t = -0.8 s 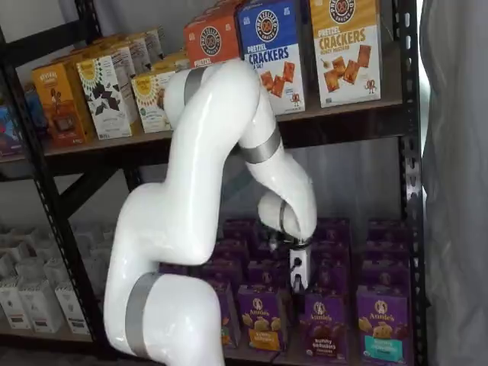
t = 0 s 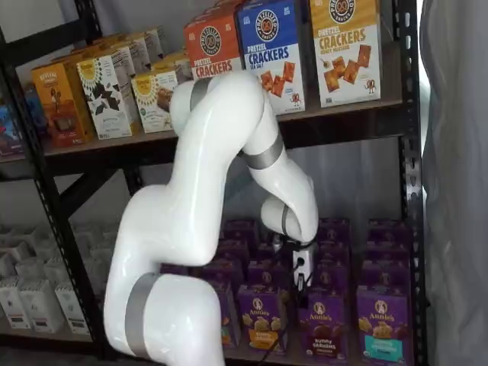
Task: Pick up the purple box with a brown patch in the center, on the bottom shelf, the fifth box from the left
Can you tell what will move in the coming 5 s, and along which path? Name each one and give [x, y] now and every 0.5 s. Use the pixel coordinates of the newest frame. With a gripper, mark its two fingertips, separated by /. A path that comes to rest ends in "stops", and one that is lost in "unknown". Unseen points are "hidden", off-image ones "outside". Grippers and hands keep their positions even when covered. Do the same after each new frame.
purple chocolate Bunny Grahams box: [323, 326] [323, 326] [323, 326] [323, 326] [323, 326] [323, 326] [323, 326] [323, 327] [319, 330] [311, 334] [302, 336]
gripper: [304, 305]/[307, 279] [311, 308]/[314, 282] [315, 311]/[318, 287] [317, 316]/[319, 292] [317, 318]/[319, 295] [317, 316]/[319, 298] [317, 315]/[318, 301] [317, 315]/[318, 304] [314, 315]/[315, 304] [306, 320]/[308, 308] [294, 321]/[296, 310]

